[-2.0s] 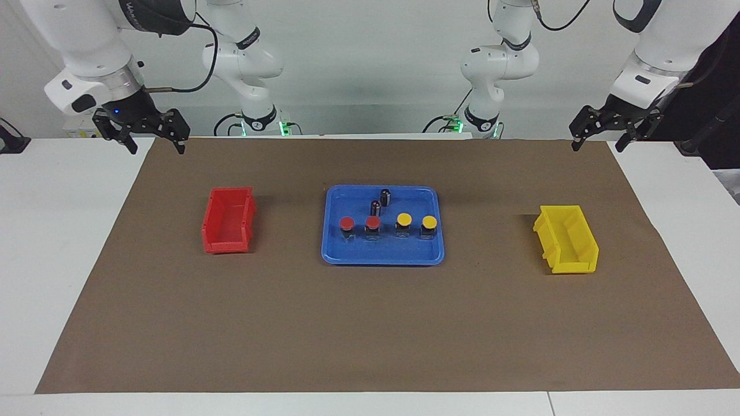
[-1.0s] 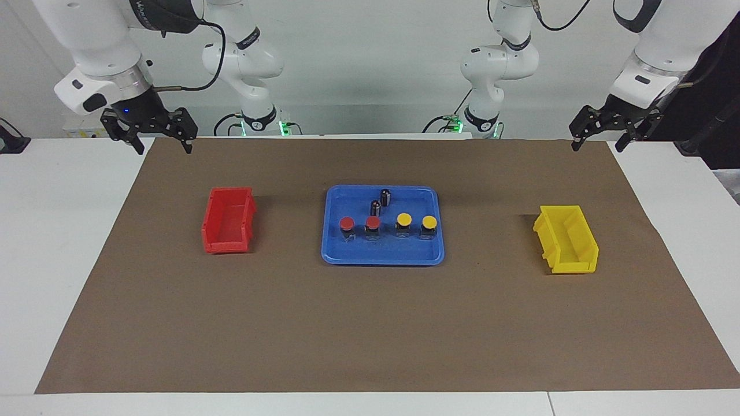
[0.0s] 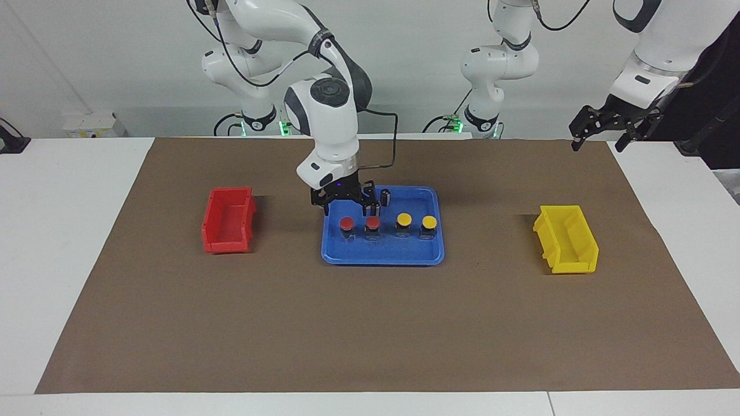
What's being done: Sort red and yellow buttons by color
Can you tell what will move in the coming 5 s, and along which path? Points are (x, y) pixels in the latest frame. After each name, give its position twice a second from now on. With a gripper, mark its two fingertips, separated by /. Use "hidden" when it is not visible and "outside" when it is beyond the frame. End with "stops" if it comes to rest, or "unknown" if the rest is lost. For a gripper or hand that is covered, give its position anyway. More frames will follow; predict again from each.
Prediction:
red button: (347, 228) (347, 228) (347, 228) (347, 228) (318, 215) (224, 193) (221, 204) (229, 211) stops
robot's left gripper: (578, 148)/(618, 148) (578, 148)/(618, 148) (575, 148)/(616, 149) (578, 149)/(618, 148) (510, 173)/(546, 171) (415, 220)/(437, 215) (413, 228)/(434, 223) (414, 227)/(435, 222) (417, 226)/(438, 221) stops
robot's right gripper: (328, 214)/(363, 214) (326, 218)/(356, 218) (333, 226)/(357, 225) (339, 231)/(354, 230) (309, 218)/(324, 218) (217, 194)/(233, 194) (211, 205)/(226, 203) (221, 212)/(235, 211) (224, 212)/(239, 210) (212, 207)/(234, 204) (252, 202)/(280, 200)

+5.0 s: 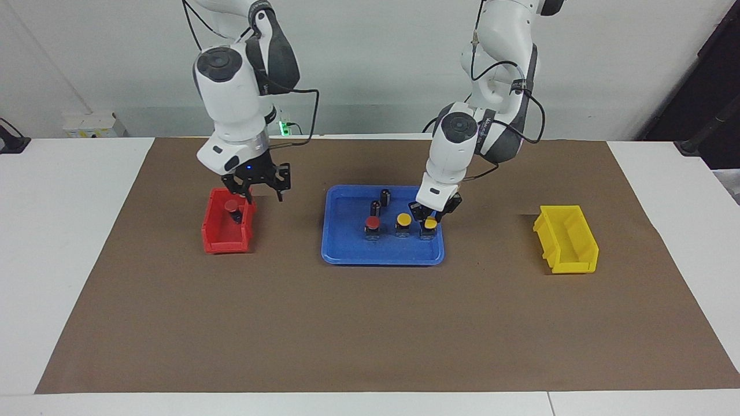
red button: (372, 228) (372, 228) (372, 228) (372, 228) (371, 229) (320, 223) (251, 215) (219, 217) (226, 226) stops
yellow button: (429, 228) (452, 222) (528, 210) (601, 220) (576, 225) (564, 226) stops
yellow button: (404, 224) (404, 224) (404, 224) (404, 224) (404, 224) (404, 224) (404, 224) (404, 224) (404, 224) (416, 224) (484, 223)
robot's left gripper: (422, 226)/(435, 223) (432, 221)/(444, 217) (558, 202)/(573, 200) (597, 218)/(612, 217) (575, 220)/(589, 220) (558, 222)/(575, 222) (533, 209)/(562, 205) (397, 216)/(427, 211) (390, 220)/(414, 216) (395, 227)/(412, 223) (419, 223)/(430, 219)
robot's right gripper: (256, 202)/(284, 200) (291, 206)/(319, 205) (357, 214)/(383, 214) (361, 227)/(386, 228) (364, 228)/(380, 228) (330, 229)/(345, 229) (217, 207)/(234, 206) (210, 217)/(225, 214) (217, 225)/(232, 223) (214, 226)/(237, 223) (180, 193)/(219, 188)

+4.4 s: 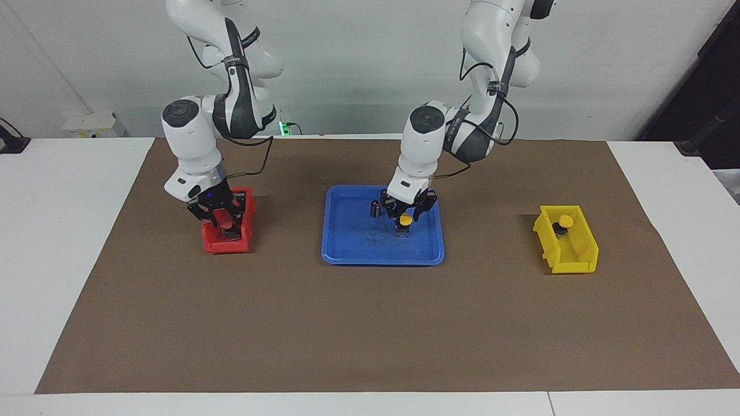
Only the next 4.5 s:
yellow button: (404, 224) (471, 223) (538, 222) (586, 225) (577, 238) (572, 250) stops
robot's left gripper: (396, 225)/(414, 221) (406, 228)/(417, 225) (532, 209)/(546, 207) (578, 225)/(591, 224) (575, 242)/(587, 240) (564, 251)/(575, 250) (560, 253)/(578, 251) (565, 254)/(584, 251) (559, 217)/(595, 215) (560, 157)/(600, 156)
robot's right gripper: (217, 226)/(236, 224) (189, 205)/(224, 201) (140, 150)/(184, 147) (126, 154)/(170, 153) (131, 154)/(175, 153) stops

